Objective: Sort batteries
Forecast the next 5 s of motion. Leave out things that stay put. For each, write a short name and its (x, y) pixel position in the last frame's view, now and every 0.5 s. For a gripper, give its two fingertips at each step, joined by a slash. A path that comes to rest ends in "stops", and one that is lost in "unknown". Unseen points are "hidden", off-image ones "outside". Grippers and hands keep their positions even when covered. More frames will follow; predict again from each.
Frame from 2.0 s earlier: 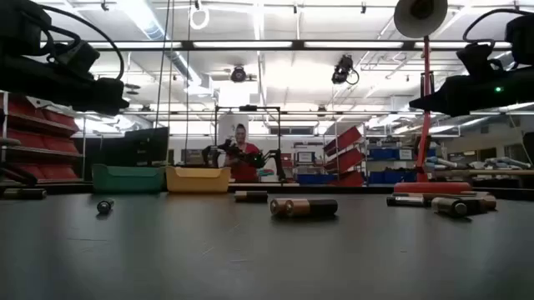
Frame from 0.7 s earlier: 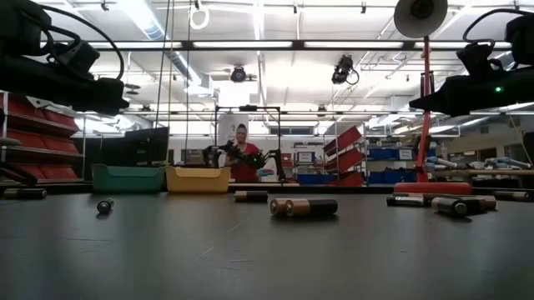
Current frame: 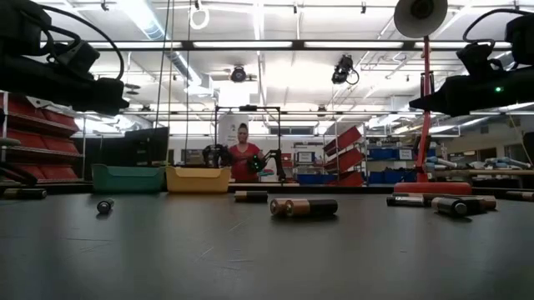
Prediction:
left gripper: (129, 103)/(128, 106) (129, 103)/(128, 106) (129, 103)/(128, 106) (131, 102)/(130, 105) (129, 74)/(129, 76) (125, 55)/(125, 57) (123, 53)/(123, 55) (124, 43)/(123, 45) (142, 36)/(138, 44) (160, 30)/(153, 42) (167, 28)/(159, 42)
right gripper: (409, 103)/(410, 105) (409, 103)/(410, 105) (409, 103)/(410, 105) (409, 97)/(410, 100) (416, 63)/(417, 65) (422, 40)/(422, 42) (415, 42)/(416, 46) (402, 51)/(403, 60) (439, 102)/(444, 105) (476, 154)/(485, 151) (483, 186)/(496, 184)

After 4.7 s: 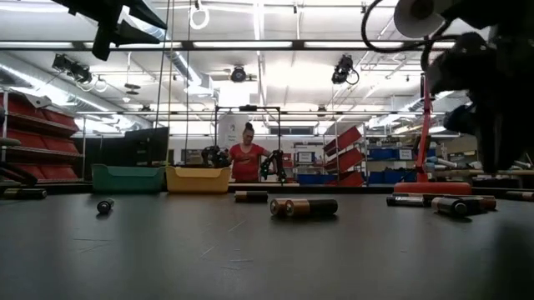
black and copper battery: (479, 203) (479, 203) (480, 203) (471, 184) (410, 131) (298, 74) (231, 39) (231, 44) (226, 74) (209, 135) (200, 168)
left gripper: (167, 28)/(159, 42) (167, 28)/(159, 42) (167, 25)/(160, 39) (169, 20)/(162, 36) (182, 24)/(176, 40) (213, 31)/(207, 48) (233, 34)/(229, 52) (236, 37)/(235, 52) (229, 69)/(226, 75) (217, 130)/(210, 134) (218, 144)/(209, 150)
right gripper: (491, 174)/(501, 169) (479, 193)/(493, 194) (473, 206)/(486, 210) (469, 188)/(476, 190) (412, 134)/(417, 137) (296, 74)/(300, 78) (227, 37)/(231, 43) (227, 37)/(233, 46) (236, 42)/(247, 58) (266, 40)/(276, 54) (297, 48)/(304, 59)

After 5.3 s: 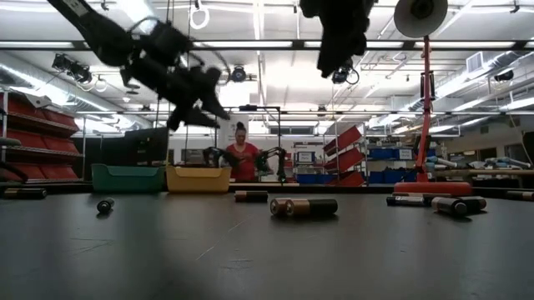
black and copper battery: (251, 197) (251, 197) (251, 197) (251, 197) (258, 155) (256, 73) (226, 96) (212, 119) (205, 149) hidden hidden
left gripper: (229, 118)/(220, 127) (248, 172)/(234, 164) (261, 181)/(255, 178) (256, 202)/(253, 198) (265, 157)/(262, 156) (263, 70)/(261, 73) (233, 93)/(230, 97) (220, 117)/(216, 120) (211, 147)/(207, 149) (208, 165)/(201, 167) (217, 130)/(208, 134)
right gripper: (319, 68)/(324, 77) (329, 50)/(333, 61) (340, 39)/(346, 51) (343, 37)/(348, 49) (340, 39)/(346, 51) (337, 39)/(344, 50) (338, 45)/(344, 56) (335, 73)/(341, 81) (324, 93)/(330, 101) (317, 105)/(323, 112) (352, 112)/(357, 117)

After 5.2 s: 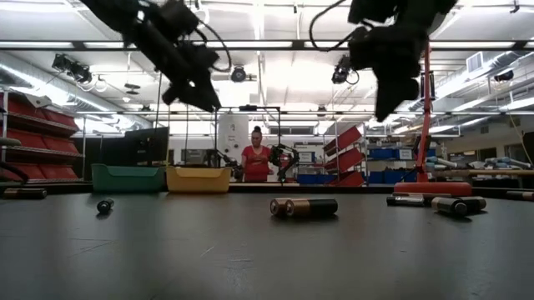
black and copper battery: (466, 204) (466, 204) (466, 204) (469, 205) (434, 179) (338, 113) (262, 61) (263, 59) (263, 56) (249, 97) (221, 138)
left gripper: (220, 107)/(213, 112) (207, 103)/(199, 111) (212, 98)/(205, 107) (211, 99)/(204, 108) (215, 91)/(209, 101) (229, 67)/(225, 80) (245, 46)/(242, 62) (265, 40)/(261, 55) (264, 47)/(263, 55) (252, 92)/(249, 97) (227, 130)/(219, 135)
right gripper: (375, 117)/(380, 122) (448, 146)/(460, 142) (461, 185)/(486, 185) (465, 209)/(485, 215) (433, 184)/(441, 188) (338, 114)/(344, 122) (261, 57)/(265, 68) (260, 56)/(265, 66) (261, 51)/(264, 61) (261, 66)/(274, 83) (265, 71)/(275, 87)

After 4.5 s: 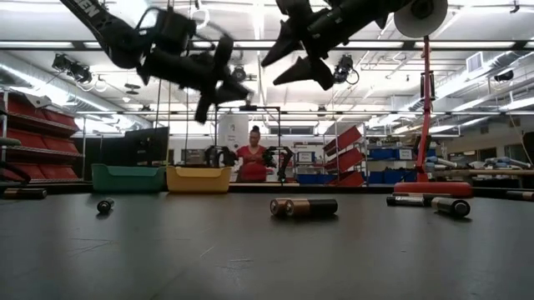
black and copper battery: (249, 97) (221, 138) (199, 170) hidden hidden hidden hidden hidden hidden hidden hidden
black and copper battery: (451, 207) (451, 207) (451, 207) (451, 207) (451, 207) (451, 207) (451, 207) (451, 206) (451, 205) (421, 193) (352, 133)
left gripper: (252, 92)/(249, 97) (227, 130)/(219, 135) (208, 155)/(197, 160) (215, 125)/(207, 132) (222, 95)/(216, 104) (226, 83)/(220, 93) (226, 83)/(220, 92) (225, 84)/(220, 94) (224, 86)/(219, 96) (224, 87)/(218, 96) (227, 75)/(222, 89)
right gripper: (261, 66)/(274, 83) (265, 71)/(275, 87) (283, 82)/(290, 94) (352, 114)/(360, 120) (421, 145)/(430, 145) (455, 163)/(464, 162) (451, 187)/(465, 190) (451, 205)/(465, 210) (461, 212)/(469, 217) (430, 199)/(435, 203) (359, 140)/(365, 142)

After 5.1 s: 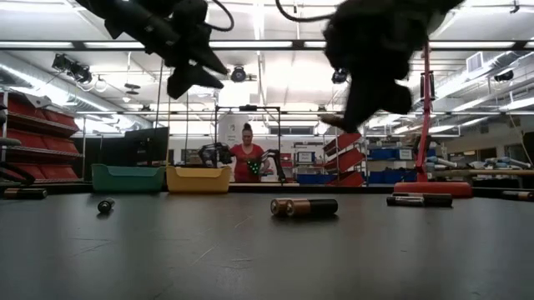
black and copper battery: (337, 122) (267, 54) (263, 45) (260, 41) (218, 121) (193, 170) hidden hidden hidden hidden hidden
left gripper: (228, 73)/(223, 87) (254, 29)/(251, 47) (262, 30)/(258, 44) (264, 32)/(263, 43) (223, 117)/(219, 120) (201, 164)/(195, 167) (214, 136)/(205, 141) (154, 96)/(149, 105) (144, 93)/(149, 95) (134, 90)/(148, 84) (118, 167)/(141, 166)
right gripper: (345, 128)/(350, 132) (265, 52)/(272, 65) (261, 44)/(266, 54) (259, 37)/(264, 47) (271, 61)/(281, 73) (273, 64)/(281, 75) (275, 67)/(283, 77) (274, 67)/(282, 77) (275, 60)/(283, 71) (276, 53)/(284, 66) (327, 33)/(331, 46)

